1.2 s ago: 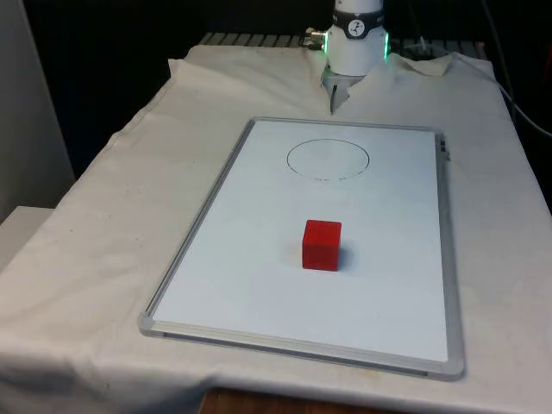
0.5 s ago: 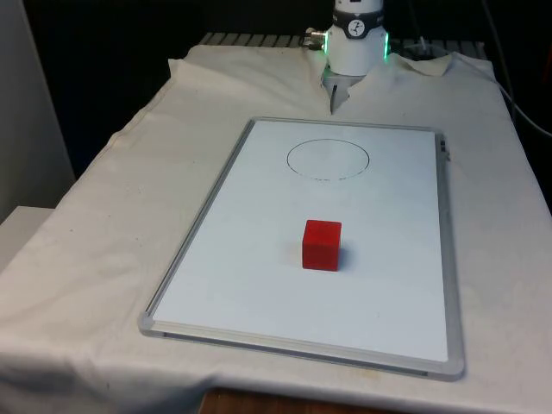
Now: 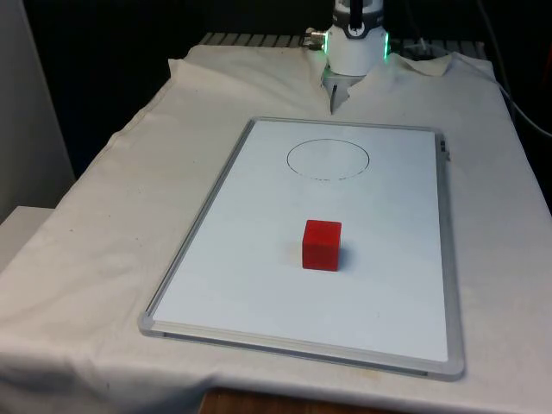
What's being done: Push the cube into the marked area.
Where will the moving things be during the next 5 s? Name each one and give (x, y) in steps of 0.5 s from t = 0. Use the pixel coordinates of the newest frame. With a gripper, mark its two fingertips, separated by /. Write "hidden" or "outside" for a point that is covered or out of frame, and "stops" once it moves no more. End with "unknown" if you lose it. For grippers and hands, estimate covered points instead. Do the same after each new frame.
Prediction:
red cube: (322, 245) (322, 245) (322, 245) (322, 245) (322, 245) (322, 245) (322, 245) (321, 242) (329, 234) (333, 222) (334, 211)
black two-finger gripper: (353, 28)/(359, 28) (366, 83)/(372, 83) (357, 135)/(363, 135) (346, 177)/(352, 177) (334, 220)/(340, 220) (323, 262)/(329, 262) (322, 279)/(328, 279) (304, 262)/(309, 263) (322, 247)/(328, 247) (332, 242)/(338, 242) (335, 233)/(341, 233)

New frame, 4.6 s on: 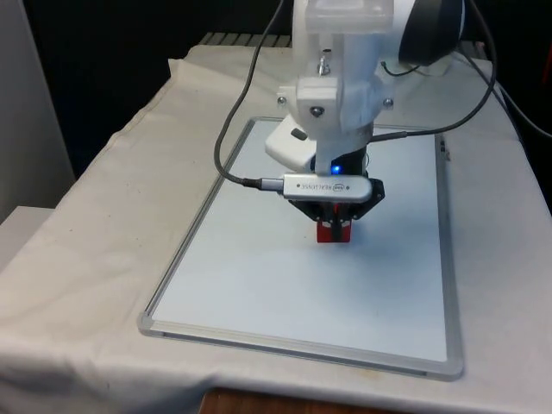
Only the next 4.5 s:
red cube: (334, 220) (334, 209) (334, 199) (333, 192) (328, 182) (321, 170) (314, 158) (312, 152) stops
black two-finger gripper: (334, 241)/(340, 241) (335, 232)/(341, 231) (336, 221)/(341, 220) (335, 206)/(340, 206) (328, 193)/(333, 193) (316, 180)/(320, 181) (304, 168)/(308, 169) (302, 161)/(306, 161) (306, 157)/(310, 157) (310, 153)/(314, 153)

